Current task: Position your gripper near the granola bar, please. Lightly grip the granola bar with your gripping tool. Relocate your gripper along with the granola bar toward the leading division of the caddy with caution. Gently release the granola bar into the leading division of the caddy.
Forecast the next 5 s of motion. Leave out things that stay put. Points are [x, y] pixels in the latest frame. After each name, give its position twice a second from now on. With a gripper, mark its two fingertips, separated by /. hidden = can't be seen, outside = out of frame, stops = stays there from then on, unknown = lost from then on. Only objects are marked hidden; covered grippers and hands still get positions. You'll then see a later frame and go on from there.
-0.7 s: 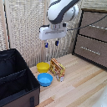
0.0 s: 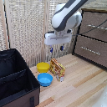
yellow granola bar box: [57, 70] [57, 70] [57, 70] [58, 70] [59, 69] [61, 61] [64, 49] [66, 41] [69, 35] [66, 34] [58, 36]
gripper: [62, 50]/[53, 51] [64, 57]/[55, 58] [64, 64]/[55, 65] [63, 66]/[56, 67] [60, 66]/[58, 67] [62, 57]/[60, 57] [63, 46]/[61, 46] [66, 37]/[63, 38] [70, 30]/[67, 31] [68, 32]/[64, 32] [61, 34]/[58, 34]

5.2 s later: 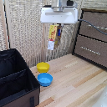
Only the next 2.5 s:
yellow granola bar box: [55, 37] [46, 39] [37, 44] [27, 49] [18, 57] [12, 62]
gripper: [58, 35]/[55, 34] [50, 37]/[47, 37] [42, 40]/[39, 40] [33, 45]/[30, 44] [23, 51]/[21, 50] [19, 62]/[17, 61]

